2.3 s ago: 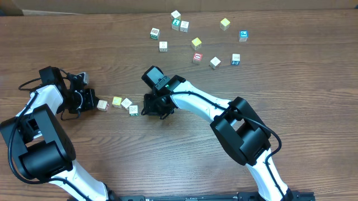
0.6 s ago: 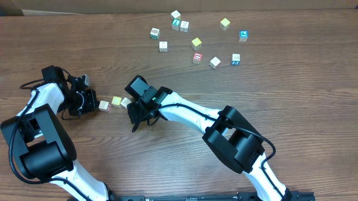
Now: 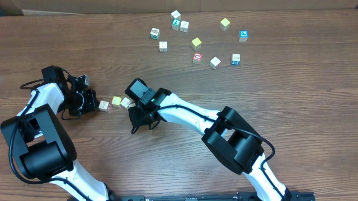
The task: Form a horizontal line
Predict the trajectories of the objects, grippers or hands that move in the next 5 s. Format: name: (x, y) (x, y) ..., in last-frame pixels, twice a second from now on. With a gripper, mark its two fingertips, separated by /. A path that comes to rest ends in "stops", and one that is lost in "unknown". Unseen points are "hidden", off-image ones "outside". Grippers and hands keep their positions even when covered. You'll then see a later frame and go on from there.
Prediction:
white block with green side: (133, 108) hidden hidden hidden hidden hidden (141, 104) (141, 104) (140, 105) stops
robot's right gripper: (137, 122)/(137, 122) (131, 115)/(131, 115) (132, 110)/(132, 110) (133, 109)/(133, 109) (133, 104)/(133, 104) (133, 92)/(133, 92) (161, 89)/(161, 89) (151, 101)/(151, 101) (147, 107)/(147, 107) (148, 109)/(148, 109) (148, 105)/(148, 105)

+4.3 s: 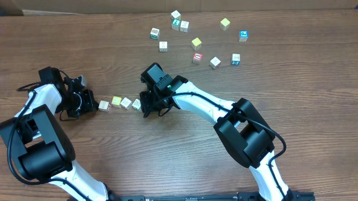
white block with green side: (138, 105) (138, 105) (137, 105) (135, 106) (135, 106) (135, 106) (135, 106) (135, 106) (134, 105) (132, 105) (130, 104)
robot's left gripper: (97, 106)/(97, 106) (97, 106)/(97, 106) (97, 106)/(97, 106) (97, 106)/(97, 106) (97, 106)/(97, 106) (95, 102)/(95, 102) (94, 100)/(94, 100) (94, 99)/(94, 99) (95, 101)/(95, 101) (96, 102)/(96, 102) (95, 104)/(95, 104)
robot's right gripper: (144, 108)/(144, 108) (148, 106)/(148, 106) (146, 104)/(146, 104) (142, 104)/(142, 104) (155, 108)/(155, 108) (148, 111)/(148, 111) (145, 109)/(145, 109) (150, 106)/(150, 106) (142, 107)/(142, 107) stops

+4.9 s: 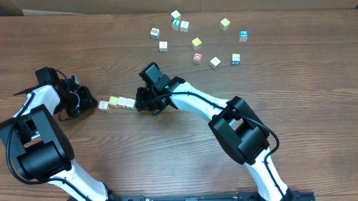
white block with red side: (104, 106) (106, 104) (107, 102) (109, 100) (109, 100) (108, 98) (107, 98) (107, 98) (108, 97) stops
robot's left gripper: (96, 103)/(96, 103) (90, 116)/(90, 116) (107, 110)/(107, 110) (104, 113)/(104, 113) (107, 110)/(107, 110) (104, 108)/(104, 108) (96, 107)/(96, 107) (104, 109)/(104, 109) (106, 106)/(106, 106) (112, 105)/(112, 105) (107, 104)/(107, 104)
robot's right gripper: (138, 106)/(138, 106) (170, 103)/(170, 103) (176, 100)/(176, 100) (176, 100)/(176, 100) (176, 100)/(176, 100) (176, 100)/(176, 100) (176, 100)/(176, 100) (180, 101)/(180, 101) (183, 100)/(183, 100) stops

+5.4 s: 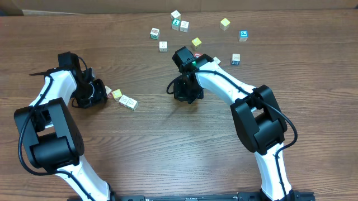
white block with red side: (107, 92) (110, 88) (112, 87) (112, 87) (112, 87) (112, 87) (112, 87) (112, 87) (112, 87) (111, 88) (110, 89)
robot's left gripper: (105, 99)/(105, 99) (107, 93)/(107, 93) (103, 105)/(103, 105) (77, 86)/(77, 86) (77, 88)/(77, 88) (74, 70)/(74, 70) (103, 42)/(103, 42) (124, 58)/(125, 58) (120, 71)/(120, 71) (116, 80)/(116, 80) (116, 80)/(116, 80)
robot's right gripper: (183, 100)/(183, 100) (183, 99)/(183, 99) (183, 99)/(183, 99) (169, 82)/(169, 82) (137, 72)/(137, 72) (141, 79)/(141, 79) (185, 76)/(185, 76) (198, 81)/(198, 81) stops

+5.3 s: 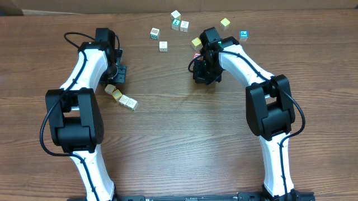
white block with red side: (110, 89) (110, 89) (110, 89) (110, 89) (110, 89) (111, 90) (114, 92) (116, 93) stops
robot's left gripper: (116, 81)/(116, 81) (117, 82)/(117, 82) (105, 64)/(105, 64) (95, 73)/(95, 73) (105, 84)/(105, 84) (109, 85)/(109, 85) (111, 87)/(111, 87) (114, 90)/(114, 90) stops
robot's right gripper: (199, 81)/(199, 81) (199, 81)/(199, 81) (199, 81)/(199, 81) (199, 82)/(199, 82) (199, 82)/(199, 82) (199, 82)/(199, 82) (199, 82)/(199, 82) (200, 91)/(200, 91) (156, 116)/(156, 116) (147, 112)/(147, 112) (143, 116)/(143, 116)

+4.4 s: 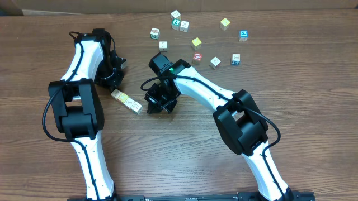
white block with green side: (136, 108) (136, 108) (136, 108) (136, 108) (137, 107) (138, 105) (139, 102) stops
robot's left gripper: (114, 89)/(114, 89) (114, 89)/(114, 89) (114, 90)/(114, 90) (114, 91)/(114, 91) (112, 93)/(112, 93) (112, 95)/(112, 95) (112, 95)/(112, 95) (112, 95)/(112, 95) (107, 96)/(107, 96) (96, 98)/(96, 98) (96, 98)/(96, 98)
robot's right gripper: (150, 113)/(150, 113) (144, 117)/(144, 117) (143, 113)/(143, 113) (143, 113)/(143, 113) (143, 112)/(143, 112) (147, 106)/(147, 106) (147, 105)/(147, 105) (154, 105)/(154, 105) (156, 106)/(156, 106) (149, 105)/(149, 105) (146, 103)/(146, 103)

